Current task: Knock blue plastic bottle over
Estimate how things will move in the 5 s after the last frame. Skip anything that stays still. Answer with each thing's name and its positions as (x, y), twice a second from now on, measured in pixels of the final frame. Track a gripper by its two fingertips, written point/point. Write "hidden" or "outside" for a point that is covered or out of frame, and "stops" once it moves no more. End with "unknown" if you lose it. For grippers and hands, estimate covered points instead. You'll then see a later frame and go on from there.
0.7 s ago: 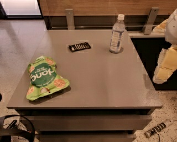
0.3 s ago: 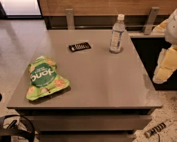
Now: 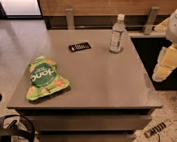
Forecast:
robot gripper with yellow fingers: (156, 80)/(155, 29) (142, 73)/(152, 34) (132, 63)/(149, 31) (126, 52)/(148, 24) (125, 44)/(151, 18) (119, 42)/(140, 21) (115, 40)/(132, 25) (114, 38)/(125, 28) (113, 37)/(118, 31) (112, 37)/(116, 31) (111, 37)/(116, 31)

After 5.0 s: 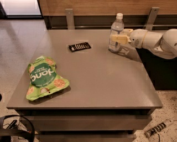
clear plastic water bottle with blue and white label: (116, 34) (118, 27) (121, 23) (124, 25) (125, 28) (124, 34) (120, 39) (117, 43) (116, 45) (113, 48) (112, 48)
robot gripper with yellow fingers: (111, 37)/(116, 31) (112, 32)/(116, 25) (114, 29)/(118, 23) (117, 31)/(120, 24) (118, 35)/(121, 28) (117, 40)/(121, 33) (114, 44)/(118, 37) (112, 48)/(115, 41) (110, 50)/(113, 43) (108, 53)/(111, 46) (108, 54)/(111, 46)

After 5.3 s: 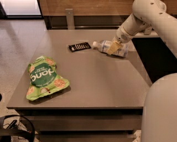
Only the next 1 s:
robot gripper with yellow fingers: (108, 54)/(111, 46) (107, 56)/(111, 44) (107, 58)/(112, 42)

